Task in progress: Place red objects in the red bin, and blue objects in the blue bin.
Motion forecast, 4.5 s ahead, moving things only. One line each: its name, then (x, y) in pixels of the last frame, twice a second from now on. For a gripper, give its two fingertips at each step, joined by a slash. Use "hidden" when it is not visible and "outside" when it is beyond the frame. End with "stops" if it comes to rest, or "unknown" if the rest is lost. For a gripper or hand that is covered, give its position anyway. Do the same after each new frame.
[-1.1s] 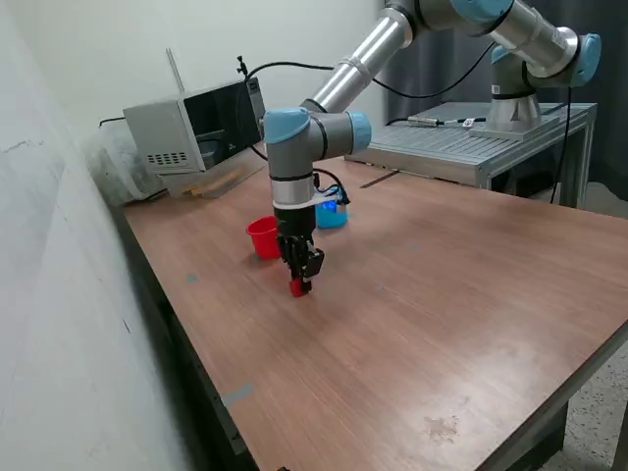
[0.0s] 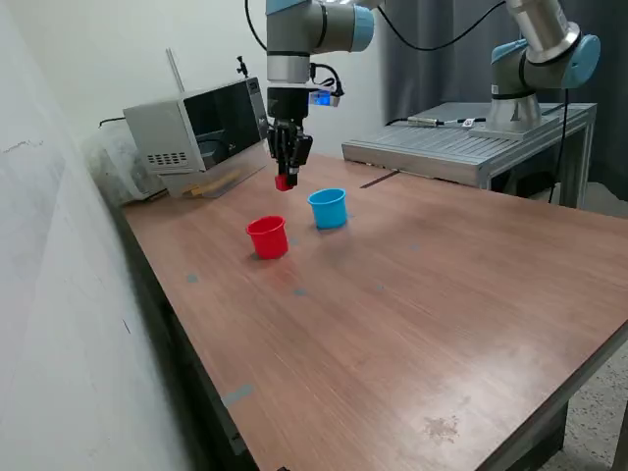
small red block: (284, 183) (269, 205) (264, 214) hidden hidden hidden hidden hidden hidden hidden
gripper: (288, 185)/(288, 185) (273, 207)/(273, 207) (267, 216)/(267, 216) (269, 217)/(269, 217) (274, 178)/(289, 188) (347, 94)/(375, 95) (446, 13)/(485, 13) (487, 12)/(528, 13) (494, 11)/(534, 12) (494, 11)/(534, 12)

